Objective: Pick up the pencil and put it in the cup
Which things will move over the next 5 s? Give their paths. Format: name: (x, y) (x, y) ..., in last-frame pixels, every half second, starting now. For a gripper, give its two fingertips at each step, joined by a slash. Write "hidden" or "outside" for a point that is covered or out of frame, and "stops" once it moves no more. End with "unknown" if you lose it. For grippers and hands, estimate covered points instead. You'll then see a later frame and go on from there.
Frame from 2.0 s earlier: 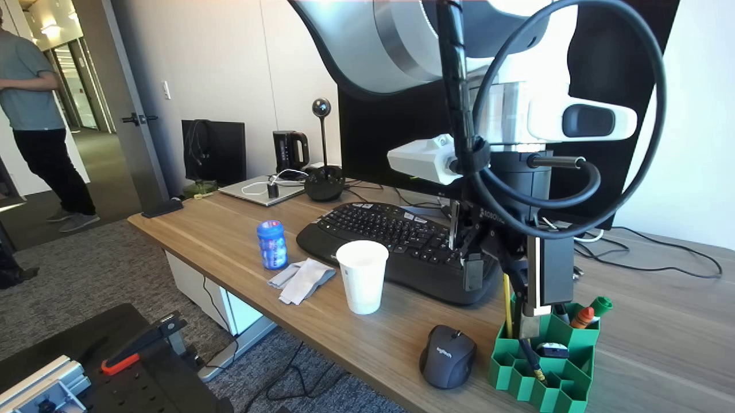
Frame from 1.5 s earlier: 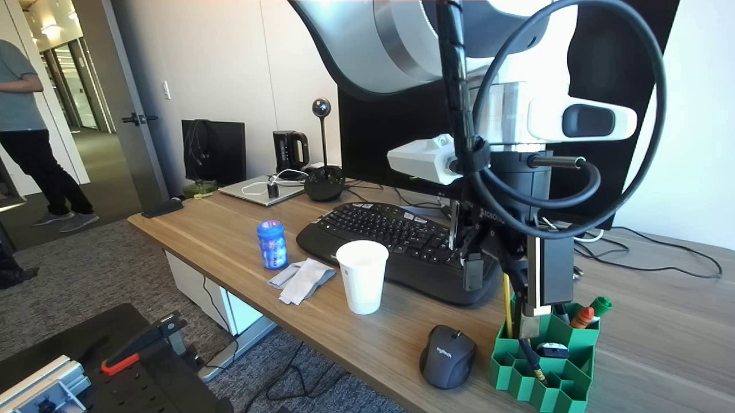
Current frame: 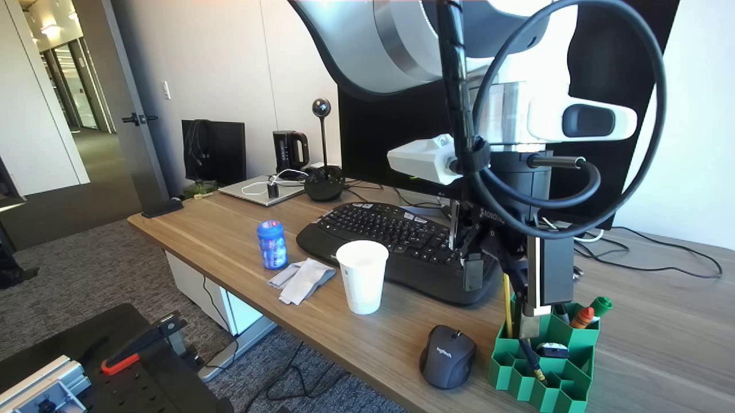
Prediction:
gripper: (526, 335)/(474, 293) (526, 335)/(474, 293) (526, 335)/(474, 293) (524, 339)/(473, 296) (520, 331)/(470, 292) (536, 309)/(485, 275) (548, 305)/(495, 273) (554, 304)/(500, 271) (566, 313)/(510, 277) (573, 335)/(514, 294) (557, 359)/(501, 313)

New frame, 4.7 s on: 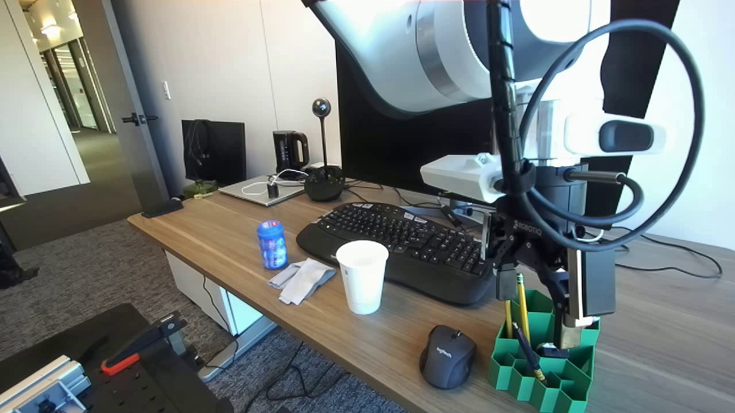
dark pen with gold band: (532, 360) (532, 360) (532, 360) (534, 361) (542, 365) (546, 362) (549, 357) (549, 347) (552, 338) (548, 342) (526, 363)
gripper: (566, 345)/(509, 302) (557, 360)/(501, 314) (556, 361)/(500, 315) (534, 351)/(510, 331) (528, 341)/(523, 337) (531, 336)/(526, 332) (536, 324)/(532, 320) (544, 307)/(539, 303) (553, 291)/(548, 288) (556, 285)/(552, 282) (558, 263)/(553, 261)

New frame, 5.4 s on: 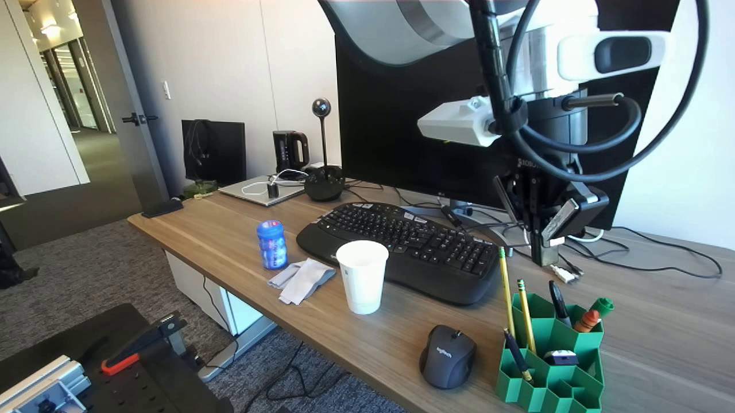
long yellow pencil with green end: (509, 309) (509, 309) (509, 309) (509, 309) (509, 309) (509, 309) (510, 311) (513, 320) (516, 327) stops
green honeycomb desk organizer: (551, 363) (551, 363) (551, 363) (551, 363) (551, 363) (551, 363) (553, 364) (559, 367) (564, 371) stops
dark pen with gold band: (521, 366) (521, 366) (521, 366) (521, 366) (521, 366) (521, 366) (527, 371) (548, 390) (566, 407) stops
short yellow pencil: (529, 327) (529, 327) (529, 327) (529, 327) (529, 327) (529, 327) (532, 330) (540, 343) (548, 354) stops
gripper: (548, 264)/(545, 262) (558, 283)/(527, 263) (571, 307)/(515, 267) (562, 325)/(507, 281) (556, 344)/(500, 298) (552, 367)/(495, 321) (535, 367)/(503, 340) (523, 355)/(518, 351) (525, 352)/(521, 348) (542, 358)/(509, 331) (559, 340)/(505, 301)

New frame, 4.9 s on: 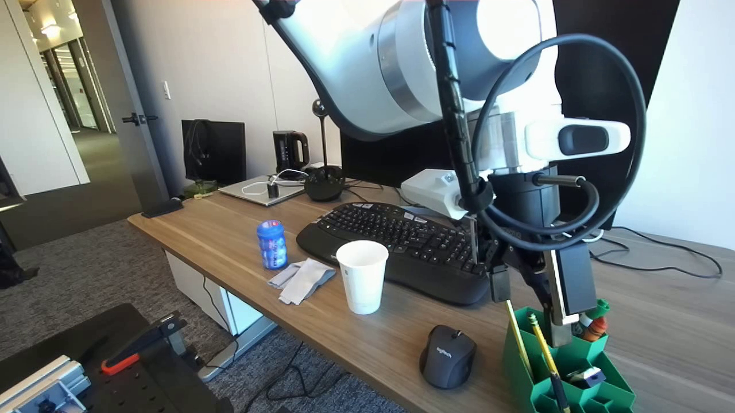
gripper: (558, 343)/(504, 303) (560, 333)/(506, 295) (544, 321)/(494, 288) (539, 318)/(490, 286) (531, 315)/(484, 285) (520, 305)/(478, 278) (531, 295)/(490, 270) (532, 305)/(494, 281) (525, 304)/(506, 291) (536, 305)/(498, 281) (541, 300)/(498, 274)

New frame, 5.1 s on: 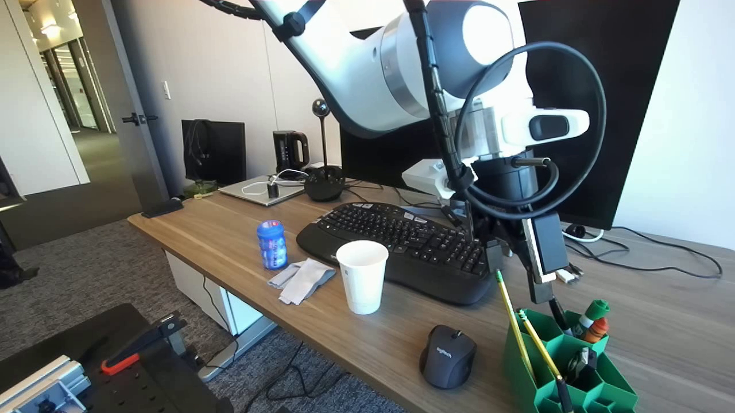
long yellow pencil with green end: (516, 327) (516, 327) (516, 327) (516, 327) (518, 328) (519, 329) (519, 326) (521, 320) (521, 309) (511, 290) (476, 263)
gripper: (542, 299)/(498, 272) (543, 297)/(498, 268) (534, 311)/(490, 279) (534, 313)/(490, 280) (521, 312)/(500, 295) (516, 309)/(503, 299) (512, 305)/(508, 301) (512, 300)/(508, 297) (512, 273)/(508, 270) (503, 255)/(498, 252) (465, 225)/(461, 223)

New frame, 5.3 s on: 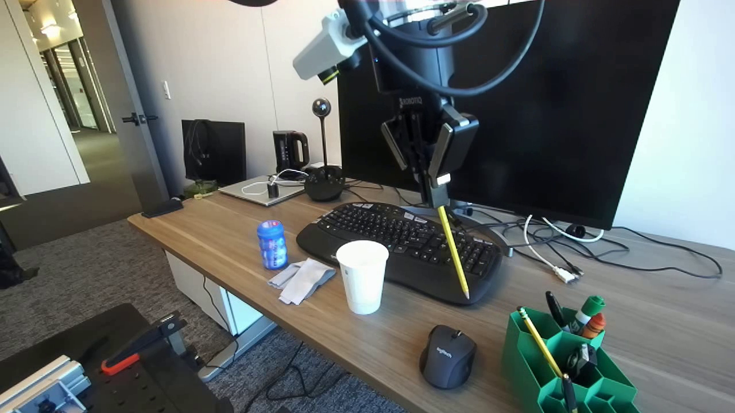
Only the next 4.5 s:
long yellow pencil with green end: (452, 244) (414, 225) (386, 212) (369, 204) (345, 208) (342, 209) (344, 216) (354, 271) stops
gripper: (440, 206)/(436, 204) (402, 187)/(398, 186) (375, 182)/(371, 181) (358, 176)/(354, 174) (332, 180)/(329, 178) (329, 180)/(326, 179) (330, 181)/(326, 178) (341, 181)/(320, 171) (351, 175)/(316, 159) (359, 177)/(324, 161)

